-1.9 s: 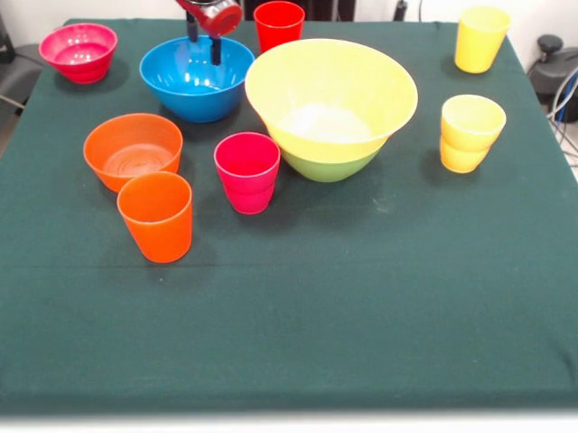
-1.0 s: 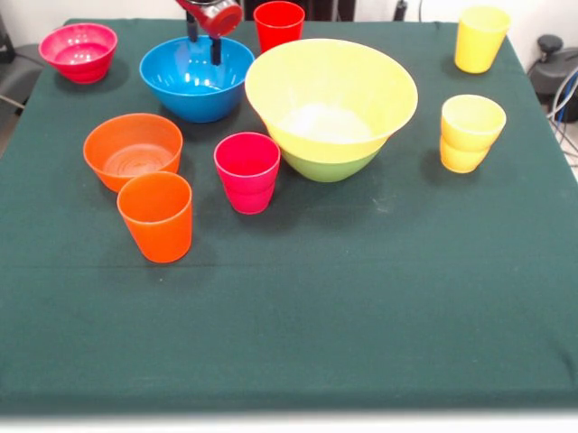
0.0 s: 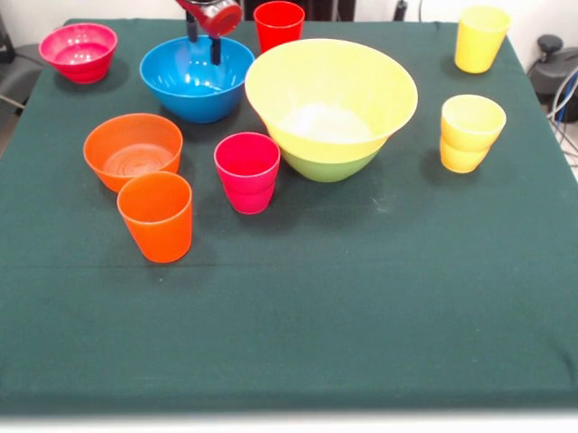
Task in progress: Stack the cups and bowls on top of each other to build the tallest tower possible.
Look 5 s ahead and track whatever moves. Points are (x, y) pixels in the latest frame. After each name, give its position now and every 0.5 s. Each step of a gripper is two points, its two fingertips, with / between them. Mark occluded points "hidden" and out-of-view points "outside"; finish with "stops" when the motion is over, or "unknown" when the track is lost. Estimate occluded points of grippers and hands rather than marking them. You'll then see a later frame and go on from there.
blue bowl: (198, 79) (199, 77) (200, 77) (200, 77) (200, 77) (200, 77) (196, 69) (189, 56) (188, 54) (198, 63) (206, 63)
robot gripper: (193, 41)/(216, 63) (175, 28)/(195, 52) (161, 18)/(179, 41) (160, 17)/(179, 41) (166, 23)/(185, 46) (171, 27)/(190, 50) (170, 33)/(189, 53) (170, 37)/(186, 55) (168, 38)/(185, 57) (162, 34)/(181, 56) (162, 37)/(181, 58)

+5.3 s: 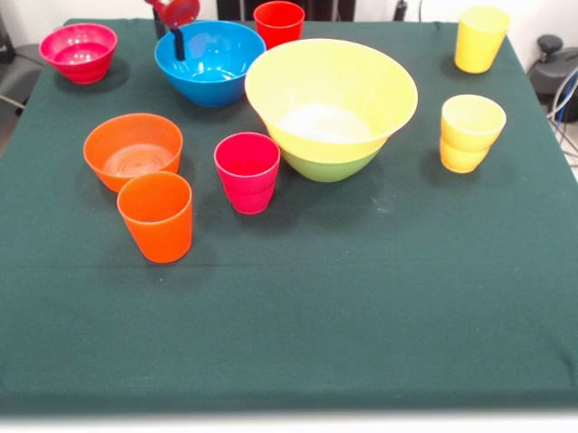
blue bowl: (210, 63) (215, 65) (221, 68) (228, 71) (237, 78) (241, 80) (242, 75) (235, 49) hidden hidden hidden
robot gripper: (162, 39)/(181, 60) (172, 41)/(191, 62) (184, 41)/(205, 63) (198, 42)/(219, 63) (213, 50)/(225, 60) (214, 50)/(222, 58) (208, 43)/(216, 51) (200, 14)/(208, 21) outside outside outside

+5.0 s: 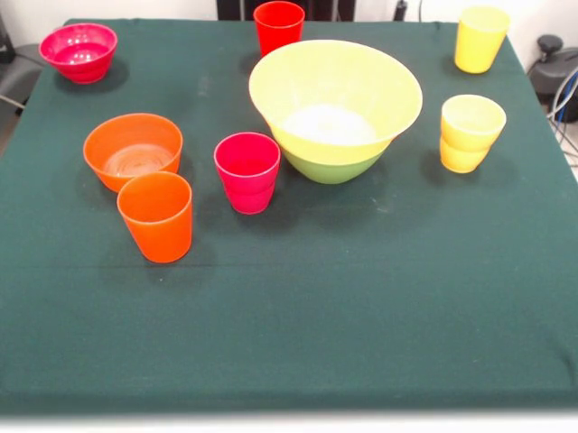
blue bowl: hidden hidden (256, 1) (286, 2) (305, 4) (313, 7) (313, 11) (306, 13) (308, 10) (329, 13) (342, 24)

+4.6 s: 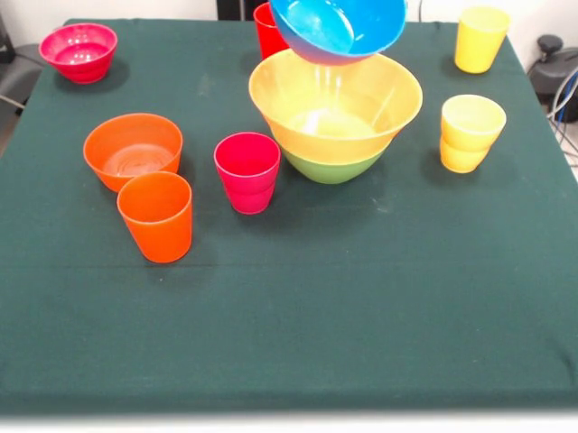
blue bowl: (337, 15) (344, 28) (332, 32) (324, 39) (320, 45) (321, 47) (322, 45) (326, 42) (332, 46) (325, 55) (320, 84)
robot gripper: outside outside outside outside (273, 0)/(281, 2) (273, 0)/(281, 1) outside outside (283, 0)/(291, 2) (277, 5)/(285, 10) (260, 0)/(296, 16)

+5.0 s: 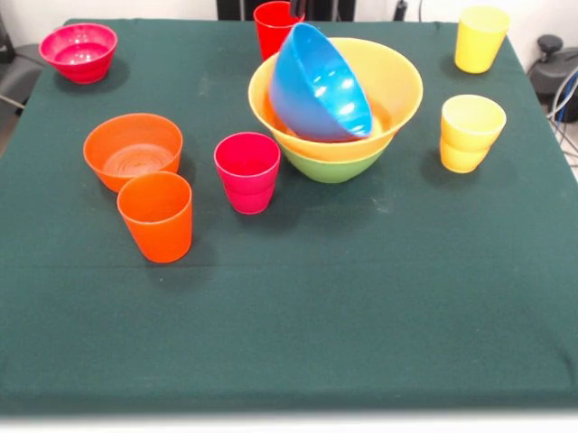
robot gripper: (260, 0)/(296, 16) (259, 0)/(296, 15) (250, 0)/(287, 14) (251, 7)/(291, 29) (251, 24)/(290, 49) (251, 27)/(289, 51) (262, 33)/(272, 40) (258, 31)/(269, 37) (254, 28)/(264, 34) (254, 26)/(265, 33) (263, 25)/(273, 32)

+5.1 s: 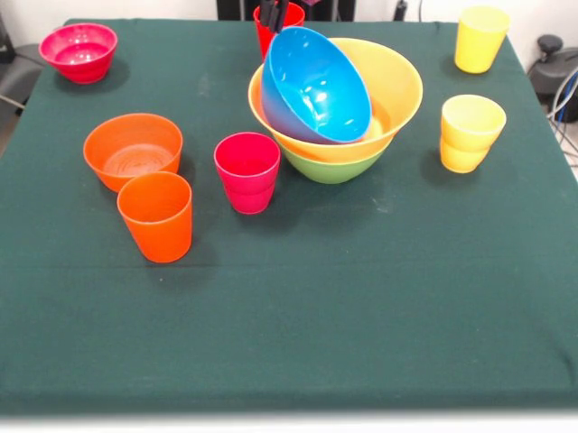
blue bowl: (316, 88) (316, 88) (316, 88) (316, 88) (316, 88) (316, 88) (317, 89) (317, 91) (325, 94) (336, 98) (351, 104)
robot gripper: (265, 25)/(275, 32) (265, 25)/(275, 32) (251, 16)/(290, 41) (251, 17)/(290, 42) (253, 21)/(291, 47) (256, 39)/(287, 60) (266, 52)/(277, 60) (267, 53)/(279, 61) (277, 58)/(287, 67) (290, 64)/(299, 72) (310, 70)/(319, 78)

